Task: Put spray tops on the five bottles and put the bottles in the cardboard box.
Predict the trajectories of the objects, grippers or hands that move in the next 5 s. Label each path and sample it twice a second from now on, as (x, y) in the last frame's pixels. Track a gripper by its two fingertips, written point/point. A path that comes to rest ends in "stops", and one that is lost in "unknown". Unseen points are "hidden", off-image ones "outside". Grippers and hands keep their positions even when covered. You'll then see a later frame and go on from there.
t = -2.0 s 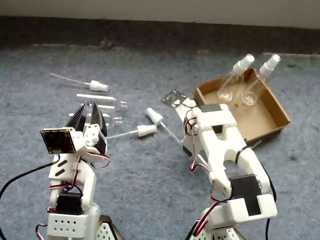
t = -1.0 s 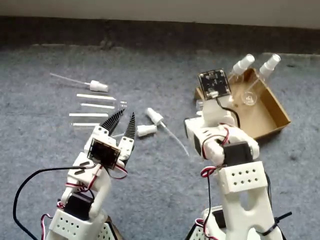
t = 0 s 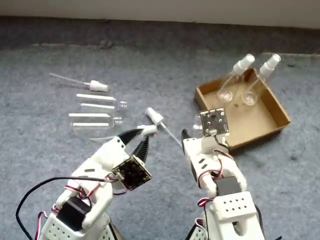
clear plastic bottle: (202, 136) (201, 136) (204, 135) (207, 134) (207, 134) (207, 134) (206, 134) (201, 136) (197, 131) (197, 123) (174, 131)
white spray top with tube: (136, 132) (136, 132) hidden hidden (136, 132) (136, 131) (137, 125) (138, 115) hidden (127, 97) (130, 86)
left gripper: (144, 129)/(149, 136) (132, 124)/(137, 128) (135, 126)/(139, 134) (138, 129)/(142, 139) (147, 121)/(149, 133) (148, 125)/(149, 137) (149, 120)/(150, 132) (148, 102)/(152, 113) (138, 79)/(150, 86) (126, 71)/(142, 75) (125, 63)/(145, 67)
right gripper: (184, 130)/(211, 124) (183, 128)/(210, 123) (188, 128)/(214, 124) (192, 127)/(218, 124) (192, 127)/(218, 124) (192, 127)/(218, 124) (191, 128)/(217, 124) (184, 129)/(210, 123) (179, 125)/(205, 119) (181, 115)/(206, 109) (157, 126)/(178, 111)

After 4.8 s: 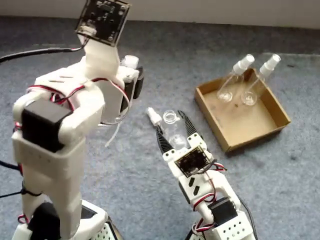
white spray top with tube: (125, 86) (138, 85) (137, 99) (136, 79) (142, 73) (150, 71) (151, 78) (157, 96) (168, 115) (169, 117) (170, 119)
left gripper: (121, 63)/(140, 67) (131, 62)/(154, 68) (131, 79)/(152, 86) (128, 57)/(150, 61) (131, 54)/(153, 54) (136, 54)/(158, 53) (136, 62)/(158, 60) (145, 81)/(165, 81) (161, 103)/(178, 108) (162, 108)/(180, 114) (164, 112)/(182, 121)

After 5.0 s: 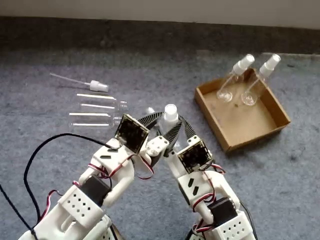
clear plastic bottle: (173, 134) (172, 133) (181, 131) (184, 128) (189, 123) (156, 122) (156, 122) (201, 115) (226, 111) hidden hidden
white spray top with tube: (170, 119) (170, 119) (180, 117) (184, 114) (193, 103) (164, 98) (175, 121) (215, 118) hidden hidden hidden
clear bottle with white spray top: (235, 79) (235, 79) (235, 79) (235, 79) (235, 79) (235, 79) (235, 79) (235, 79) (235, 79) (237, 75) (239, 70)
left gripper: (164, 112)/(182, 121) (150, 112)/(174, 124) (147, 122)/(159, 127) (160, 137)/(167, 140) (174, 149)/(179, 154) (174, 149)/(179, 155) (162, 136)/(169, 140) (161, 132)/(168, 136) (153, 126)/(160, 129) (151, 124)/(158, 127) (151, 124)/(158, 127)
right gripper: (158, 128)/(178, 115) (158, 128)/(178, 115) (167, 124)/(189, 113) (170, 121)/(193, 110) (174, 109)/(204, 101) (145, 110)/(174, 98) (151, 121)/(175, 107) (195, 111)/(223, 105) (219, 107)/(245, 104) (223, 103)/(248, 100) (223, 98)/(248, 96)

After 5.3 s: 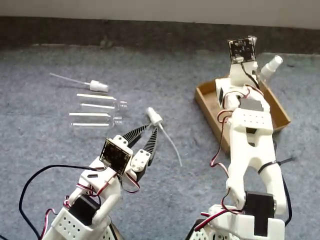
clear bottle with white spray top: (241, 67) (246, 66) (249, 70) (252, 78) stops
left gripper: (150, 124)/(158, 127) (150, 124)/(158, 127) (150, 124)/(158, 127) (150, 125)/(157, 128) (150, 126)/(157, 129) (150, 126)/(157, 129) (139, 120)/(146, 123) (124, 113)/(132, 116) (100, 110)/(108, 111) (74, 107)/(81, 107) (54, 109)/(63, 106)
right gripper: (223, 95)/(247, 94) (217, 98)/(241, 95) (212, 101)/(235, 98) (211, 102)/(235, 98) (211, 103)/(237, 99) (211, 102)/(241, 98) (218, 89)/(250, 86) (226, 72)/(261, 70) (200, 79)/(233, 73) (166, 91)/(195, 80) (146, 111)/(169, 96)

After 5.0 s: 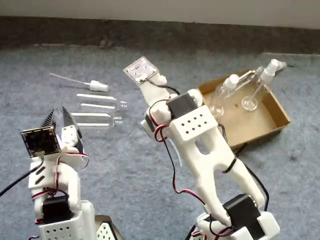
clear plastic bottle: (95, 121) (95, 121) (95, 121) hidden (95, 118) hidden hidden hidden (89, 124) (90, 127) (92, 138)
left gripper: (54, 109)/(63, 106) (30, 140)/(36, 137) (32, 141)/(38, 139) (37, 139)/(42, 137) stops
right gripper: (146, 111)/(169, 96) (123, 122)/(139, 104) (102, 131)/(110, 109) (95, 134)/(99, 111) (98, 133)/(101, 109) (95, 133)/(98, 110) (94, 128)/(97, 107) (92, 122)/(98, 102) (90, 117)/(98, 98) (89, 119)/(100, 101) (90, 119)/(103, 101)

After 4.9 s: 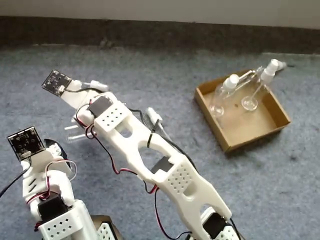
clear plastic bottle: (90, 129) (97, 175) (101, 202) (101, 202) (101, 202) (101, 202) (101, 202) (101, 202) hidden hidden (101, 202)
left gripper: (38, 140)/(45, 139) (38, 140)/(45, 139) (38, 140)/(45, 139) (38, 140)/(45, 139) (30, 149)/(36, 147) (9, 170)/(14, 167) (0, 185)/(0, 180) (0, 185)/(2, 180) (0, 185)/(3, 180) (0, 185)/(5, 180) (15, 181)/(21, 177)
right gripper: (89, 121)/(102, 103) (96, 110)/(109, 94) (111, 89)/(129, 73) (127, 78)/(150, 63) (125, 93)/(150, 77) (104, 155)/(117, 136) (94, 196)/(103, 174) (89, 205)/(95, 182) (94, 206)/(100, 184) (99, 207)/(106, 187) (119, 141)/(135, 125)

